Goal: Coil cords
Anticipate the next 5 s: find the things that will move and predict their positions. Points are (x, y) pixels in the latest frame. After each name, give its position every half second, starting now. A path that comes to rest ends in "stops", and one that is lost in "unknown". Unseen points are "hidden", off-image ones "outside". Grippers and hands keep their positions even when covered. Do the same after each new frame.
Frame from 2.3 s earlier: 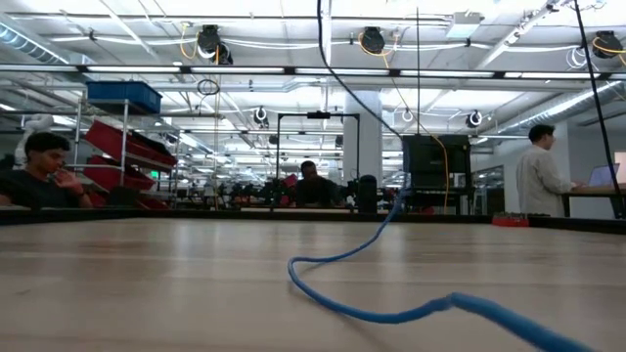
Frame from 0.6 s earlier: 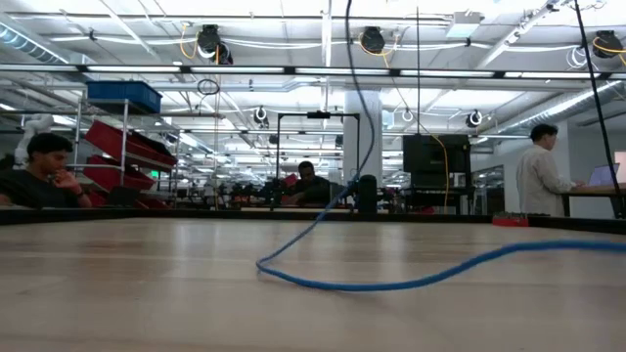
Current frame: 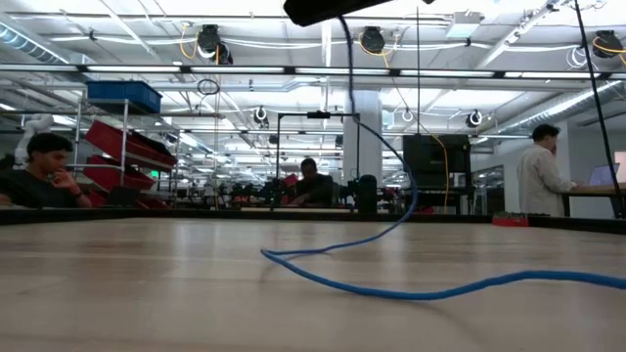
blue cord: (377, 238) (347, 249) (309, 250) (217, 220) (219, 221) (211, 230) (215, 221) (182, 208) (150, 196) (289, 182) (360, 215)

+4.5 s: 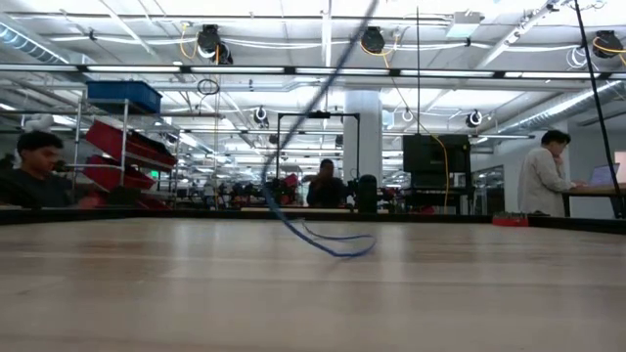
blue cord: (298, 181) (364, 217) (373, 213) (380, 210) (380, 210) (381, 210) (351, 225) (332, 232) (307, 223) stops

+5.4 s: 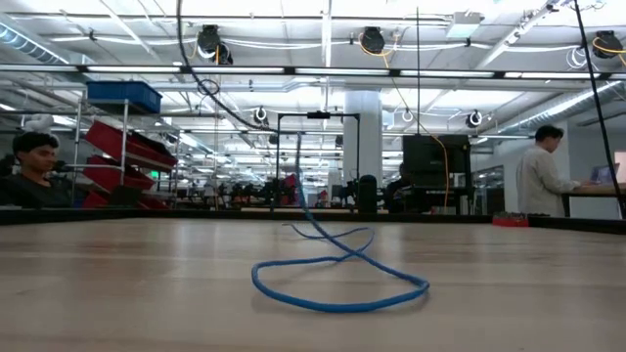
blue cord: (312, 223) (335, 194) (359, 199) (384, 205) (411, 201) (428, 204) (429, 218) (367, 247) (293, 240) (248, 211) (229, 194)

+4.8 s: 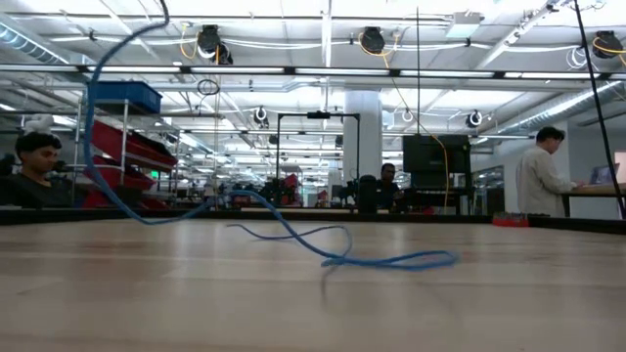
blue cord: (227, 195) (232, 194) (248, 204) (272, 199) (300, 192) (329, 186) (335, 183) (341, 188) (341, 198) (292, 184) (246, 171)

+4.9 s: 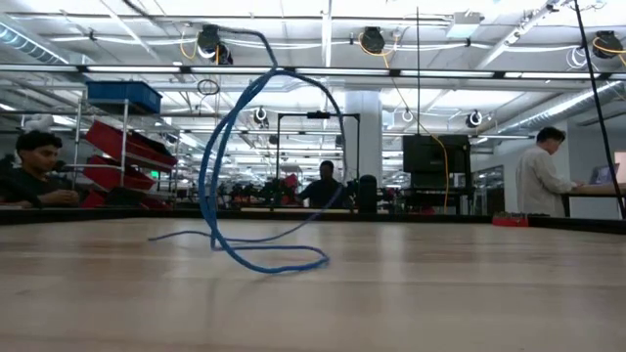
blue cord: (249, 171) (240, 169) (240, 167) (248, 167) (262, 169) (276, 171) (318, 174) (388, 180) (392, 183) (337, 181) (281, 179)

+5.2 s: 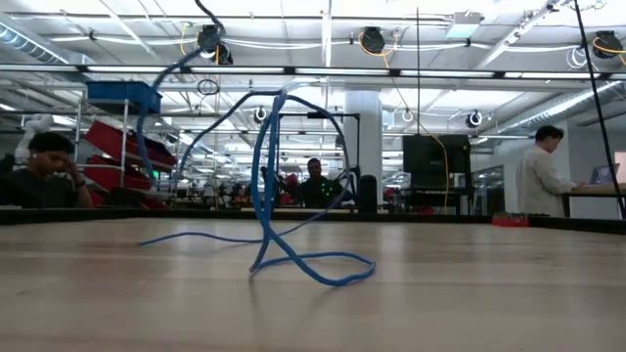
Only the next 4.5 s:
blue cord: (259, 178) (253, 178) (274, 183) (287, 182) (256, 164) (249, 172) (377, 173) (455, 168) (482, 172) (496, 204)

